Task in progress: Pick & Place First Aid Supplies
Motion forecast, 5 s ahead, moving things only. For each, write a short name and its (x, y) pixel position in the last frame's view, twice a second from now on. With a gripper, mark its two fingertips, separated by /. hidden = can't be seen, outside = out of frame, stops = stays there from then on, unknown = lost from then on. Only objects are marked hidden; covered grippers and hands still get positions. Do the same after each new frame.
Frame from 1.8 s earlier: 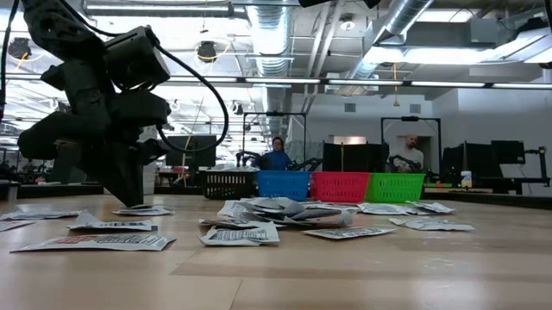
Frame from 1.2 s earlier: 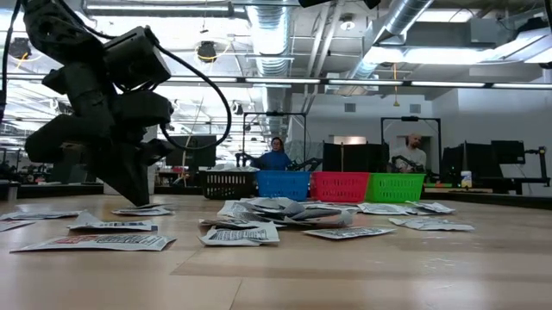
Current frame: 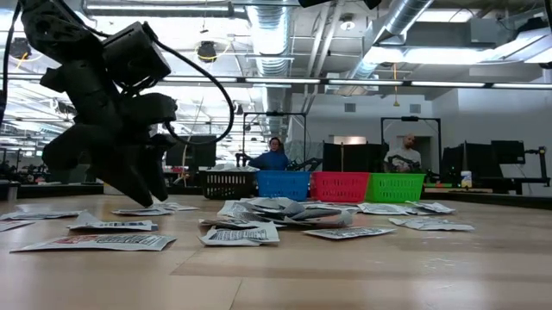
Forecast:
small white packet: (175, 207) (177, 207) (179, 207) (179, 206) (177, 205) (191, 182) (225, 142) (263, 122) (279, 139) hidden hidden
robot's left gripper: (164, 200)/(149, 205) (169, 199)/(153, 205) (174, 209)/(158, 215) (162, 214)/(158, 216) (163, 212)/(163, 212) (181, 186)/(180, 186) (216, 146)/(216, 146) (258, 111)/(258, 111) (278, 135)/(278, 135) (278, 136)/(278, 138) (271, 132)/(272, 138)
robot's right gripper: (301, 3)/(302, 3) (301, 5)/(301, 5) (301, 5)/(301, 5) (302, 6)/(302, 6) (302, 6)/(302, 6) (302, 6)/(302, 6) (302, 5)/(302, 5) (303, 11)/(303, 11) (305, 18)/(305, 18) stops

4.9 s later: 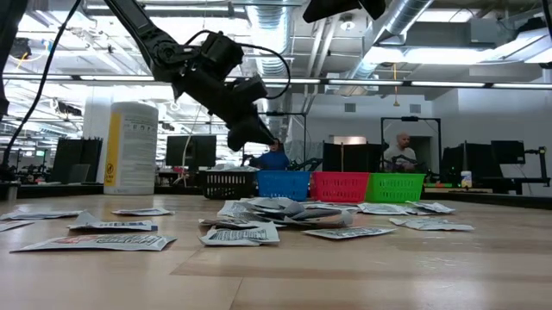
small white packet: (244, 205) (244, 205) (244, 205) (244, 205) (244, 205) (246, 204) (247, 196) (253, 159) (269, 133) (281, 141) hidden
robot's left gripper: (272, 135)/(273, 141) (258, 130)/(254, 132) (228, 169)/(222, 170) (234, 195)/(228, 198) (233, 201)/(228, 203) (231, 207)/(227, 208) (224, 207)/(224, 207) (239, 161)/(239, 161) (258, 130)/(258, 130) (270, 144)/(270, 145) (269, 150)/(269, 150)

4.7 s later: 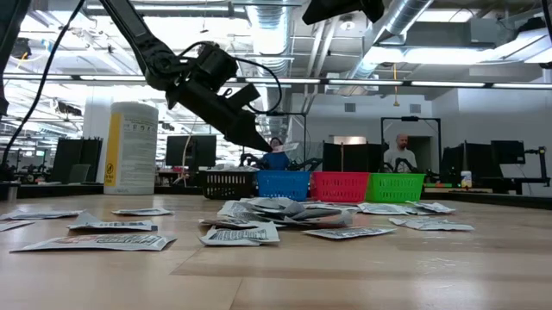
robot's left gripper: (271, 149)/(271, 149) (266, 150)/(267, 151) (259, 145)/(260, 147) (221, 116)/(221, 113) (171, 118)/(167, 110) (133, 126)/(124, 116) (88, 120)/(70, 110) (72, 127)/(55, 116) outside outside (32, 189)/outside
robot's right gripper: (305, 21)/(305, 21) (306, 24)/(306, 24) (305, 26)/(305, 26) (305, 31)/(305, 31) (279, 38)/(279, 38) (207, 57)/(207, 58) (196, 85)/(196, 85) (195, 61)/(195, 61) (187, 35)/(187, 35) (173, 10)/(173, 10) (176, 17)/(176, 17)

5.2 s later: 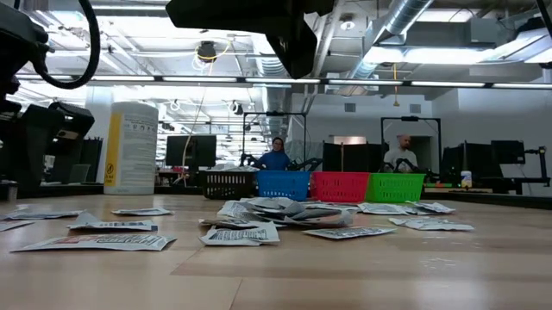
flat white sachet: (7, 226) (7, 226) (17, 231) (10, 226) (3, 222) (102, 38) hidden hidden (257, 89) (265, 120) (278, 139)
robot's left gripper: (38, 188)/outside (35, 221)/outside (16, 247)/outside outside outside (77, 62)/(76, 61) outside (240, 42)/(240, 41) (252, 98)/(252, 97) (264, 123)/(264, 122) (271, 141)/(271, 140)
robot's right gripper: (176, 17)/(176, 17) (177, 19)/(177, 20) (177, 26)/(177, 26) (177, 26)/(177, 26) (168, 2)/(168, 2) outside outside outside (327, 33)/(327, 33) (294, 34)/(294, 34) (304, 52)/(304, 52)

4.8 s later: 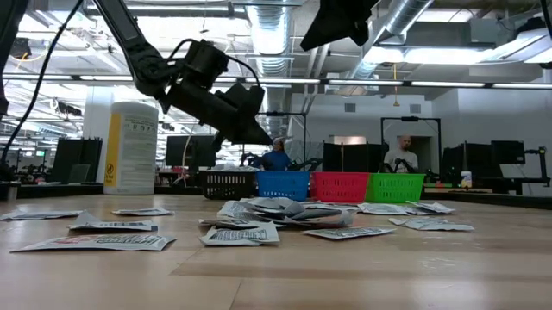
white packet with dark print: (113, 224) (113, 224) (113, 224) (113, 224) (113, 224) (117, 224) (126, 224) stops
robot's left gripper: (270, 141)/(270, 141) (268, 142)/(272, 140) (270, 143)/(276, 138) (289, 137)/(290, 130) (242, 75)/(234, 63) (112, 120)/(77, 94) (116, 204)/(89, 207) (83, 222)/(33, 226) (87, 248)/(36, 261) (68, 267)/(24, 281) (50, 276)/(43, 278)
robot's right gripper: (302, 48)/(302, 48) (305, 53)/(305, 53) (305, 48)/(305, 48) (309, 25)/(309, 25) outside outside outside outside outside outside outside

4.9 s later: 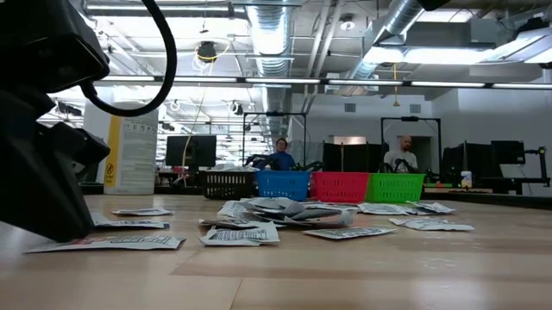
long white packet with red and black print: (109, 244) (97, 248) (79, 249) (79, 249) (81, 246) (84, 243) (86, 243) (85, 242) (118, 195) (174, 120) (253, 25)
robot's left gripper: (52, 277)/(42, 280) (61, 249)/(13, 255) (104, 201)/(29, 206) (109, 223)/(33, 234) (105, 271)/(46, 294) (92, 278)/(62, 291) (101, 267)/(72, 278) (103, 261)/(75, 272) (94, 254)/(91, 255) (181, 139)/(180, 138) (266, 27)/(266, 26)

